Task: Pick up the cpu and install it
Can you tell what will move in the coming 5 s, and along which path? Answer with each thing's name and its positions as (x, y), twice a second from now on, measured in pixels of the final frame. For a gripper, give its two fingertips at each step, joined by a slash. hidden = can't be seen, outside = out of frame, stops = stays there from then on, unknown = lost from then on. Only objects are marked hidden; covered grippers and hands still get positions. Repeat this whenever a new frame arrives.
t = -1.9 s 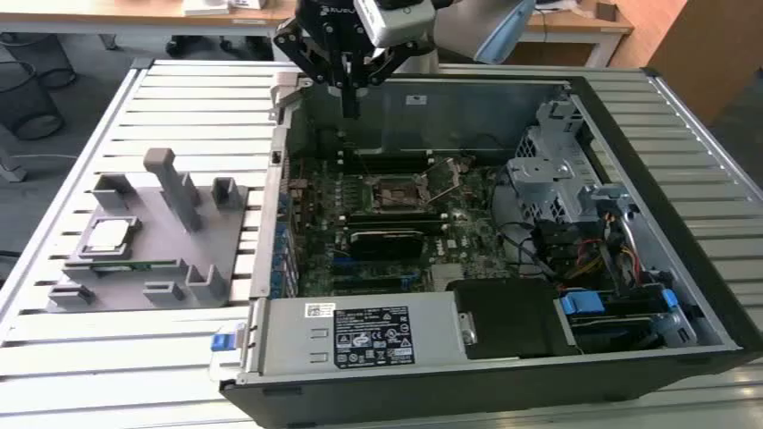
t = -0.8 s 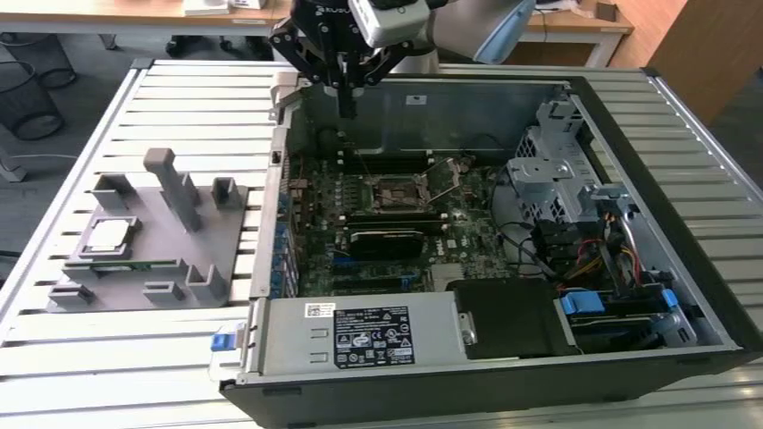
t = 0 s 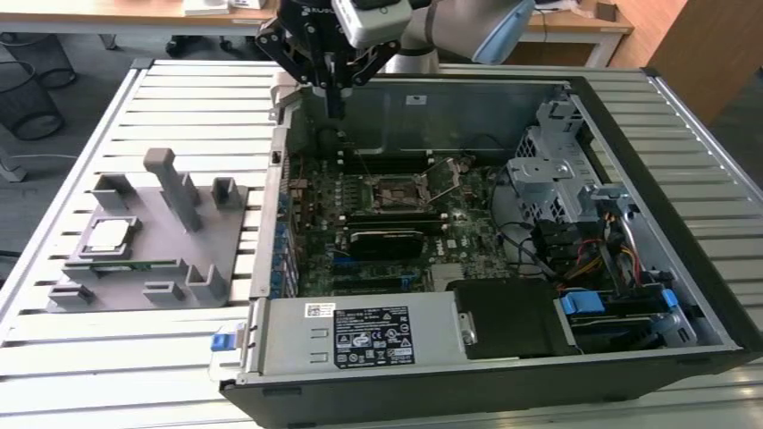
gripper: (339, 132)/(338, 132) (332, 132)/(332, 132) (327, 132)/(326, 132) (322, 133)/(321, 133) (317, 133)/(316, 133) (314, 134)/(313, 134) (310, 135)/(309, 135) (305, 135)/(305, 135) (301, 136)/(300, 136) (296, 136)/(296, 136) (291, 137)/(291, 137)

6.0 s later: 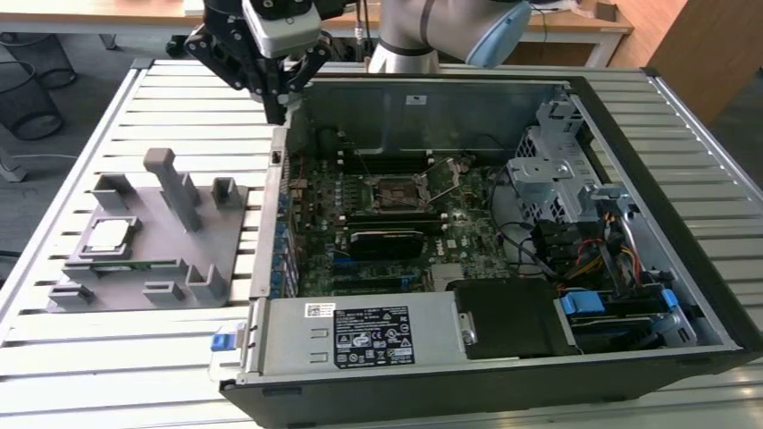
gripper: (282, 138)/(281, 138) (277, 139)/(276, 139) (272, 140)/(272, 140) (268, 140)/(267, 140) (263, 141)/(262, 141) (257, 142)/(256, 142) (252, 142)/(251, 142) (245, 143)/(245, 143) (239, 143)/(239, 143) (234, 144)/(234, 144) (225, 144)/(225, 144)

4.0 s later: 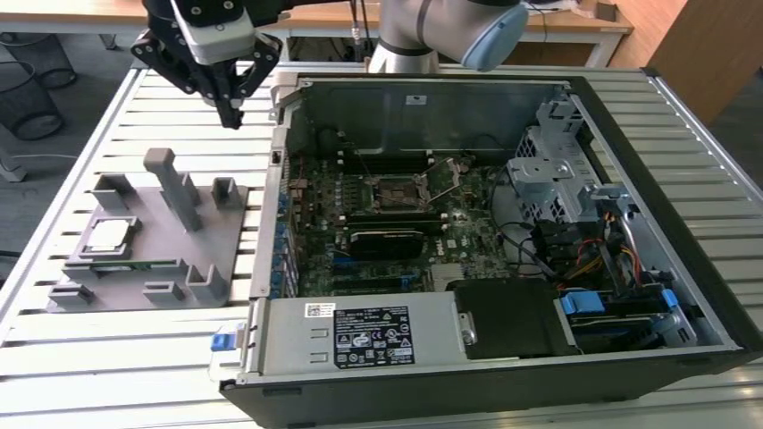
gripper: (239, 143)/(239, 143) (234, 144)/(234, 144) (225, 144)/(225, 144) (214, 145)/(213, 145) (206, 146)/(205, 146) (200, 146)/(200, 146) (194, 147)/(193, 147) (183, 148)/(182, 148) (175, 149)/(174, 149) (166, 150)/(165, 150) (157, 151)/(157, 151)

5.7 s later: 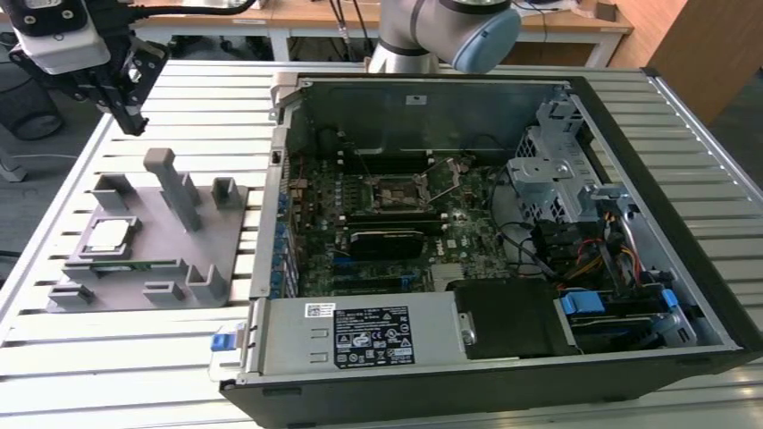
gripper: (146, 152)/(145, 152) (137, 153)/(136, 153) (127, 153)/(126, 153) (119, 154)/(118, 154) (108, 156)/(108, 156) (97, 157)/(96, 157) (86, 158)/(85, 158) (74, 160)/(74, 160) (64, 161)/(63, 161) (55, 162)/(54, 162) (48, 163)/(48, 163)

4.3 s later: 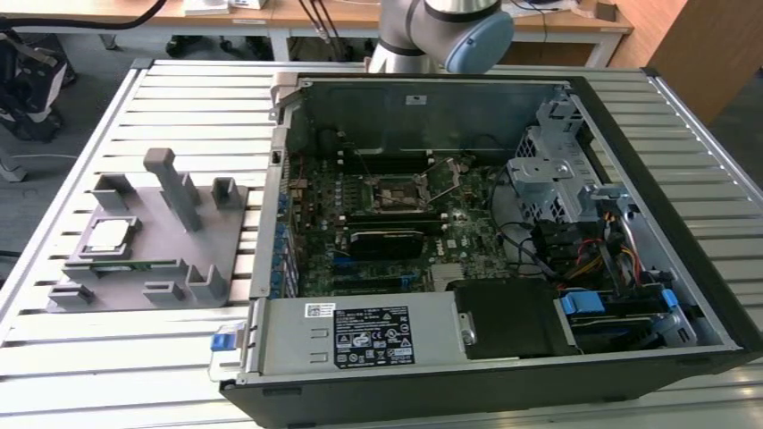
gripper: (58, 162)/(58, 162) (51, 163)/(50, 163) (45, 164)/(44, 164) (40, 165)/(40, 165) (39, 165)/(38, 165) (37, 166)/(37, 166) (39, 171)/(39, 171) (42, 177)/(41, 177) (45, 178)/(39, 178) (58, 179)/(33, 179) (70, 183)/(28, 183)

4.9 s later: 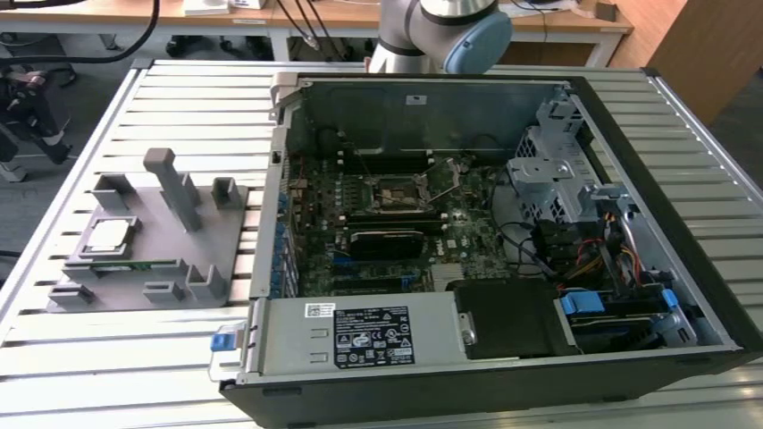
gripper: (68, 182)/(29, 182) (75, 186)/(30, 187) (79, 190)/(34, 191) (82, 194)/(38, 195) (84, 196)/(40, 197) (85, 198)/(42, 199) (87, 199)/(43, 201) (88, 201)/(44, 202) (89, 202)/(46, 204) (92, 206)/(49, 207) (96, 209)/(54, 210)

